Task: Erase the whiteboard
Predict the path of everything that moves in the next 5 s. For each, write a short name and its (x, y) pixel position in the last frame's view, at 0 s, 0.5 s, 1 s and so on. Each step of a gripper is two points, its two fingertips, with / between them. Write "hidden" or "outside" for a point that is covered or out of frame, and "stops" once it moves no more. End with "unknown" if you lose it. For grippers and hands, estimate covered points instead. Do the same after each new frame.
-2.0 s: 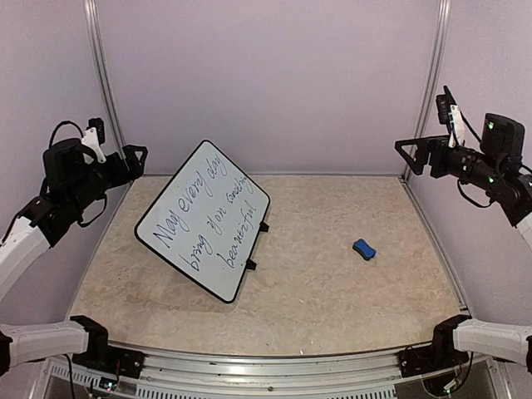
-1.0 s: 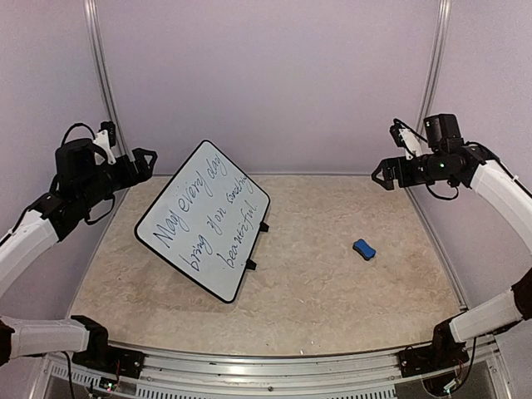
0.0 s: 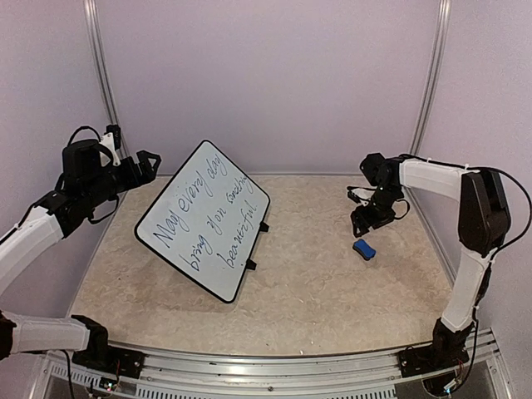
whiteboard with handwriting: (207, 219) (207, 219) (207, 219) (207, 219) (207, 219) (207, 219) (207, 219) (207, 219) (207, 219) (214, 220) (231, 222)
blue eraser: (364, 249) (364, 249) (364, 249) (364, 249) (363, 245) (356, 228) (338, 211) (319, 196) (296, 189) (290, 188) (291, 189)
robot's left gripper: (131, 168)/(158, 158) (132, 168)/(159, 158) (133, 168)/(160, 158) (133, 168)/(160, 158) (133, 168)/(160, 158) (137, 170)/(163, 161) (150, 167)/(174, 160) (161, 179)/(175, 174) (169, 182)/(175, 179) (175, 182)/(176, 182) (200, 180)/(201, 180)
robot's right gripper: (355, 235)/(373, 228) (354, 248)/(371, 240) (357, 252)/(371, 245) (359, 254)/(371, 247) (361, 252)/(369, 248) (351, 229)/(358, 226) (337, 216)/(344, 213) (319, 201)/(326, 197) (288, 193)/(295, 187) stops

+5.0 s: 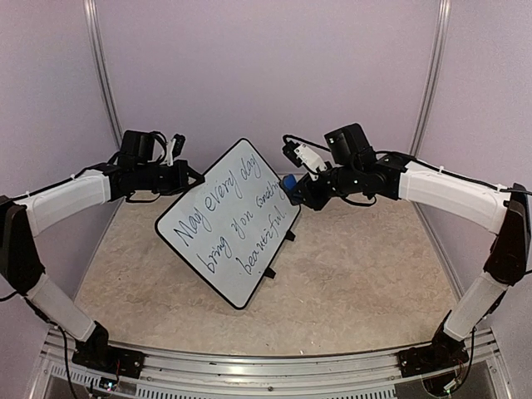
whiteboard with handwriting: (232, 222) (254, 233) (258, 235) (258, 235) (258, 236) (258, 236) (257, 235) (255, 234) (258, 235) stops
blue eraser: (291, 189) (269, 197) (251, 203) (245, 203) (242, 205) (239, 204) (244, 214) (263, 213) (272, 214) (280, 207) (281, 222)
robot's left gripper: (202, 180)/(203, 180) (229, 186)/(230, 185) (232, 190)/(234, 189) (216, 182)/(220, 180) (224, 186)/(224, 186) (227, 189)/(228, 188) (228, 189)/(228, 189) (219, 187)/(224, 184) (218, 183)/(224, 180) (221, 191)/(225, 189) (230, 188)/(231, 188)
robot's right gripper: (289, 195)/(295, 189) (266, 201)/(272, 194) (249, 211)/(255, 204) (244, 209)/(251, 203) (244, 214)/(251, 207) (238, 211)/(246, 204) (243, 224)/(250, 217) (261, 221)/(269, 214) (272, 222)/(280, 215) (279, 216)/(287, 209) (278, 229)/(285, 222)

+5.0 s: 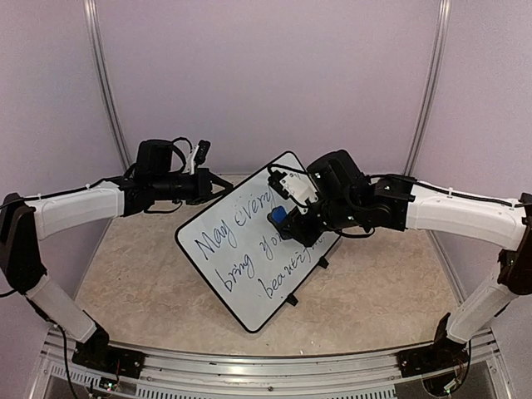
whiteboard with handwriting: (261, 239) (265, 240) (265, 240) (265, 240) (266, 240) (272, 238) (293, 238) (299, 238) stops
blue eraser: (281, 223) (259, 212) (283, 189) (301, 186) (308, 189) (311, 192) (300, 204) (274, 215) (254, 223) (240, 227) (242, 242)
robot's left gripper: (231, 188)/(232, 188) (245, 187)/(245, 187) (240, 184)/(246, 181) (229, 167)/(239, 165) (241, 193)/(246, 193) (256, 189)/(257, 188) (280, 189)/(281, 188) (287, 189)/(288, 189) stops
robot's right gripper: (278, 229)/(285, 222) (255, 220)/(263, 212) (275, 201)/(284, 193) (293, 196)/(303, 188) (304, 195)/(314, 187) (307, 196)/(317, 189) (297, 212)/(306, 204) (266, 233)/(275, 225) (241, 226)/(250, 217) (232, 234)/(240, 226) (238, 248)/(245, 239)

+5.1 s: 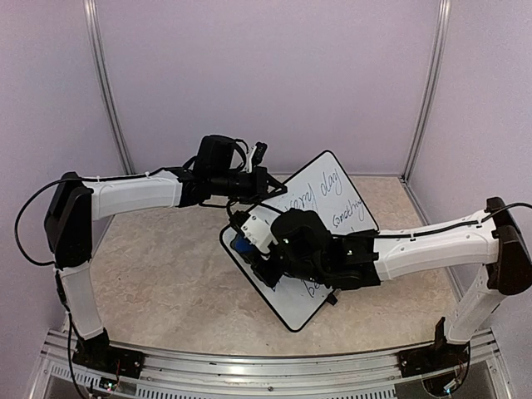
blue eraser: (244, 248) (259, 244) (251, 245) (245, 243) (247, 240) (249, 242) (246, 236) (245, 238) (254, 233) (263, 225) (267, 227)
robot's left gripper: (285, 191)/(286, 190) (282, 190)/(290, 185) (254, 173)/(269, 166) (250, 198)/(261, 195) (253, 205)/(259, 203) (258, 204)/(259, 204) (260, 203)/(261, 203) (259, 203)/(261, 203) (260, 203)/(262, 202) (250, 198)/(260, 192) (241, 162)/(248, 167)
robot's right gripper: (243, 255)/(250, 246) (258, 251)/(266, 243) (252, 244)/(260, 234) (251, 254)/(259, 244) (246, 248)/(254, 239) (258, 259)/(266, 250) (249, 239)/(258, 231) (250, 247)/(258, 238) (259, 252)/(268, 244) (269, 223)/(278, 215) (271, 223)/(279, 213)

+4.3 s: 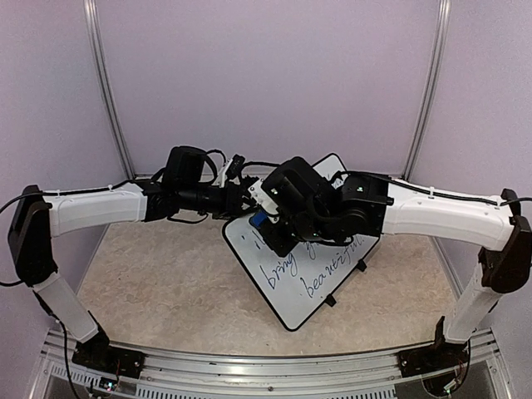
blue eraser: (262, 224) (265, 226) (268, 228) (271, 229) (270, 230) (268, 232) (268, 234) (268, 231) (270, 224) (270, 216) (267, 210)
robot's left gripper: (259, 208)/(264, 206) (231, 168)/(242, 161) (249, 173)/(254, 187) (264, 194)/(265, 216) (266, 199)/(263, 221) (267, 200)/(264, 223) (265, 198)/(266, 222) (266, 202)/(267, 226) (268, 208)/(268, 221) (265, 204)/(264, 212) (263, 203)/(262, 210)
robot's right gripper: (262, 233)/(271, 225) (274, 223)/(283, 215) (270, 227)/(276, 216) (270, 237)/(275, 225) (268, 238)/(273, 227) (266, 239)/(270, 229) (266, 241)/(269, 231) (266, 238)/(269, 228) (265, 237)/(270, 222) (266, 236)/(271, 215) (267, 228)/(274, 211)

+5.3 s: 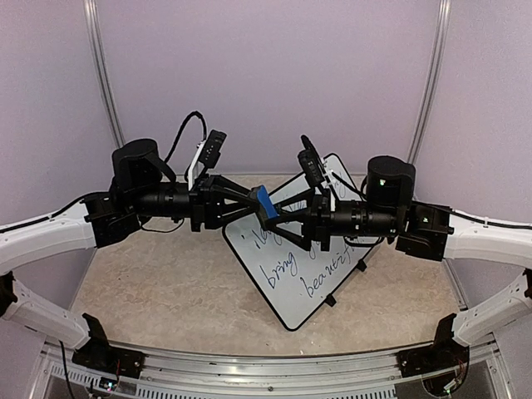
blue eraser: (264, 207) (263, 202) (263, 198) (262, 198) (261, 197) (260, 200) (264, 210) (265, 225) (258, 236) (252, 239) (252, 247)
robot's left gripper: (257, 197)/(257, 204) (255, 190)/(255, 195) (254, 189)/(254, 194) (254, 189)/(254, 194) (254, 189)/(254, 193) (253, 186)/(253, 197) (223, 148)/(239, 156) (216, 196)/(238, 201) (227, 218)/(239, 221) (232, 218)/(235, 218) (232, 217)/(235, 218)
robot's right gripper: (267, 223)/(274, 209) (272, 221)/(277, 203) (262, 216)/(268, 198) (261, 202)/(267, 186) (260, 201)/(264, 190) (260, 201)/(262, 193) (260, 205)/(265, 199) (254, 236)/(261, 227) (255, 241)/(262, 232) (247, 241)/(254, 232) (248, 250)/(255, 241)

